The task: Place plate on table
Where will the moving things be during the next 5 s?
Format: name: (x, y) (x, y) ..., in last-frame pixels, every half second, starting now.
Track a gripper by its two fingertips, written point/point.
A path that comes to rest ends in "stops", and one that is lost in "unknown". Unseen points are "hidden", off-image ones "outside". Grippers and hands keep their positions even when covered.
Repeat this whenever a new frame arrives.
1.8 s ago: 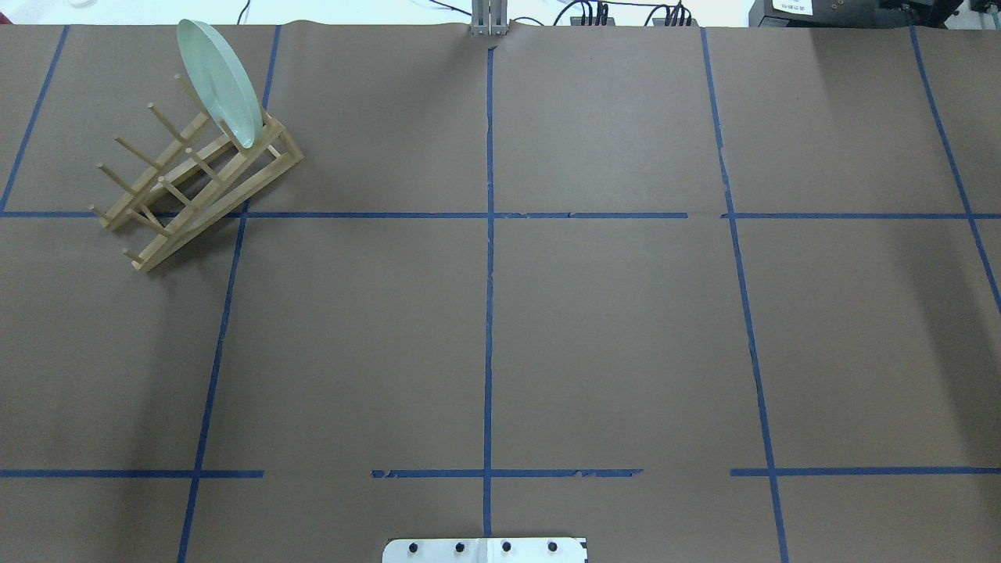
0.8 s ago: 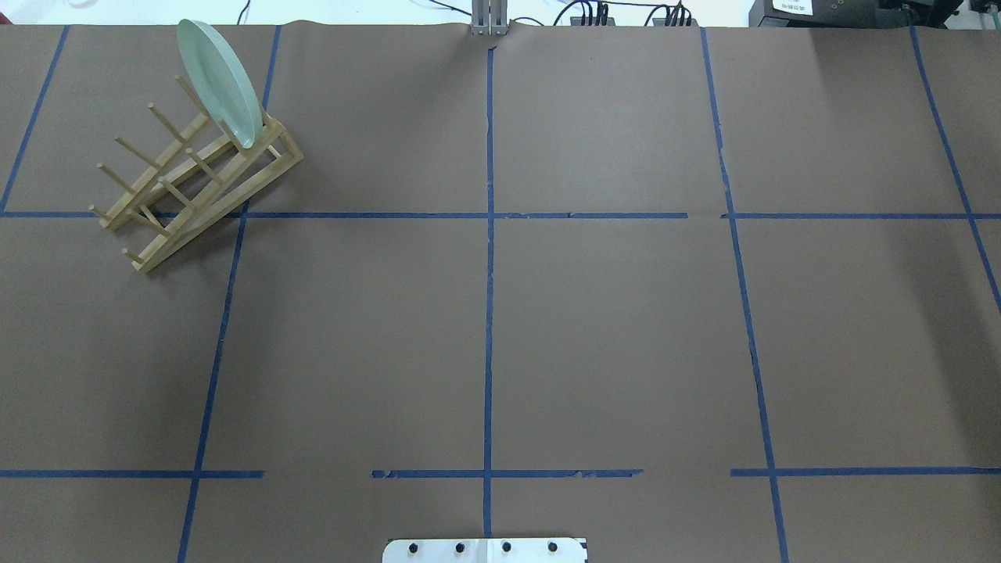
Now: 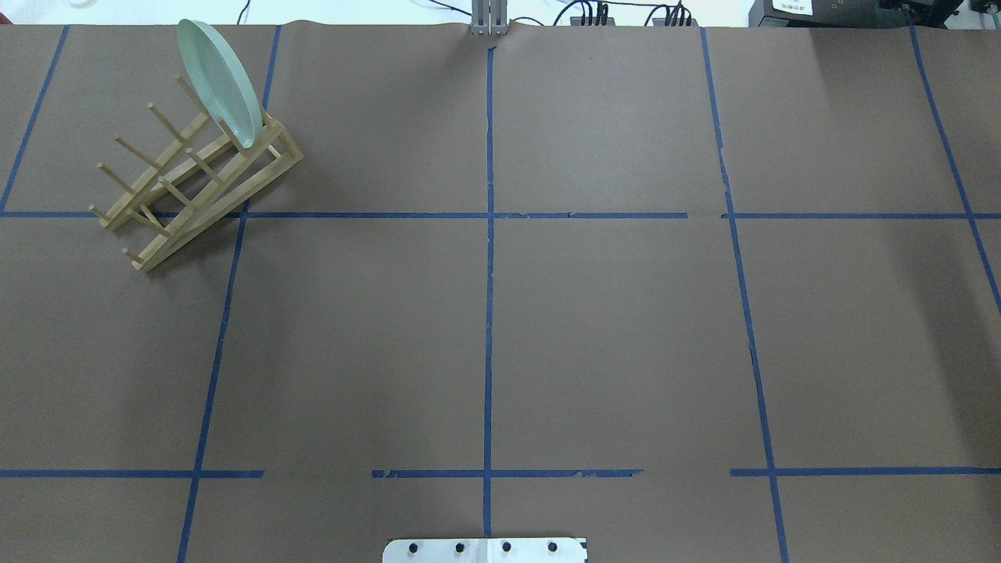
pale green plate: (219, 83) (219, 83) (219, 83) (219, 83) (219, 83) (220, 83) (219, 84) (205, 71) (184, 50) (148, 33) (211, 98)
robot's left gripper: outside (102, 48)/outside (171, 50)/outside (191, 51)/(214, 2) (208, 56)/(227, 18) (218, 51)/(229, 30) (223, 47)/(227, 39) (221, 32)/(221, 30) outside outside (220, 28)/(221, 26)

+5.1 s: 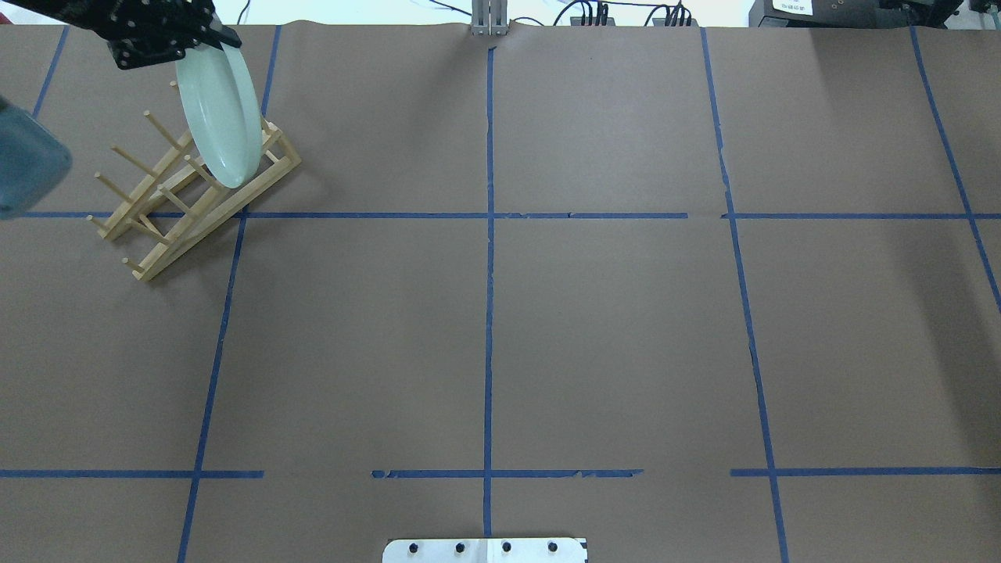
pale green plate: (219, 106) (248, 140) (277, 174) (306, 208) (337, 247) (353, 267) stops
robot's left gripper: (234, 43)/(235, 41) (317, 149)/(319, 148) (348, 201)/(350, 201) (358, 234)/(360, 235) (378, 281)/(380, 282) (376, 278)/(390, 290) (340, 223)/(393, 262) (221, 122)/(286, 152) (16, 85)/(83, 117) outside outside

